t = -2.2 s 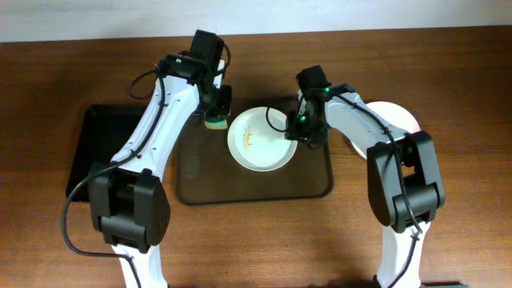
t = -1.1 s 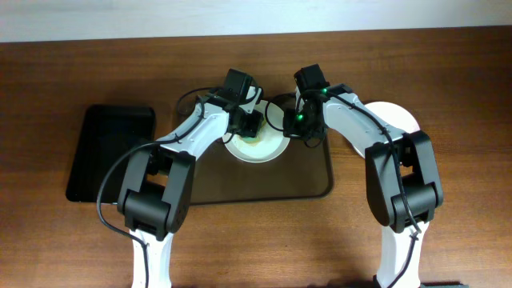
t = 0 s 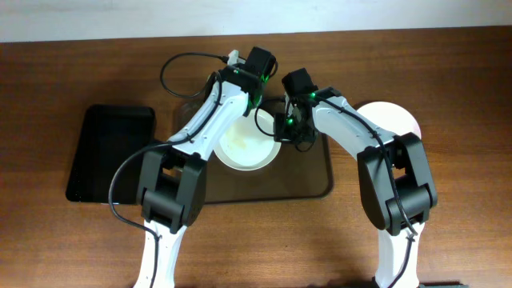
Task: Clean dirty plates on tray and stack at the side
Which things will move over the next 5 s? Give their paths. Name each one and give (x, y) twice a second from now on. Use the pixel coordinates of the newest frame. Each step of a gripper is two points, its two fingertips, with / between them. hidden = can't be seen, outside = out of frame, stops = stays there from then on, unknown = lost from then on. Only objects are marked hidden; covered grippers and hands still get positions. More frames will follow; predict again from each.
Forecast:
white plate: (246, 138) (246, 138) (250, 134) (249, 136) (254, 136) (274, 131) (261, 145) (279, 128) (298, 108) (313, 100) (336, 104)
green and yellow sponge: hidden (230, 138) (234, 144) hidden hidden (193, 130) stops
robot's left gripper: (214, 96)/(214, 96) (232, 132)/(232, 132) (237, 138)/(237, 138) (219, 126)/(219, 126) (203, 116)/(203, 116) (192, 122)/(192, 122) stops
robot's right gripper: (281, 140)/(282, 140) (282, 139)/(282, 139) (284, 138)/(284, 138) (281, 138)/(281, 138) (283, 138)/(283, 138) (310, 123)/(311, 123) (287, 145)/(297, 145) (298, 137)/(298, 137) (330, 113)/(331, 113) (326, 105)/(326, 105) (361, 113)/(362, 113)

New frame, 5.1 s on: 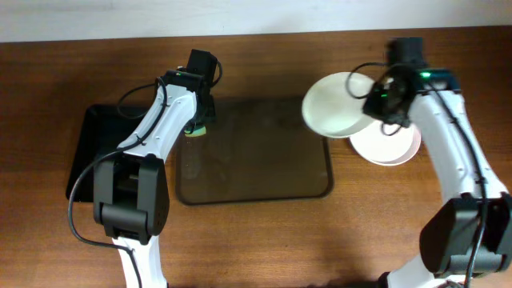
white plate: (339, 105) (386, 117) (384, 130) stops
green and yellow sponge: (196, 128) (183, 125) (158, 120) (144, 133) (131, 148) (120, 162) stops
robot's left gripper: (193, 120)/(193, 120) (193, 119)/(193, 119) (163, 109)/(163, 109) (95, 141)/(95, 141) (100, 171)/(130, 147) (77, 137)/(113, 108) (77, 137)/(113, 108) (77, 137)/(113, 108) (78, 137)/(113, 108) (78, 137)/(113, 108) (92, 195)/(124, 168)
robot's right gripper: (379, 113)/(379, 113) (414, 141)/(415, 142) (392, 117)/(429, 137) (386, 116)/(424, 135) (386, 119)/(423, 138) (419, 107)/(467, 127) (434, 170)/(489, 190) (394, 159)/(439, 164) (372, 170)/(411, 173) stops

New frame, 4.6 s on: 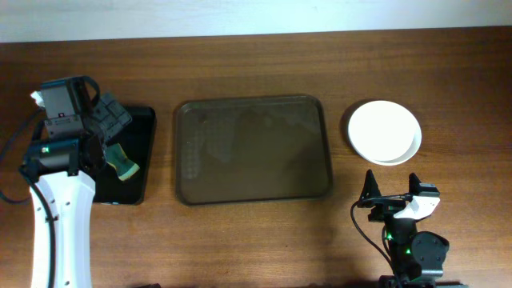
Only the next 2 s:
robot's left gripper: (77, 137)/(113, 108) (94, 194)/(129, 170) (119, 185)/(163, 182) stops

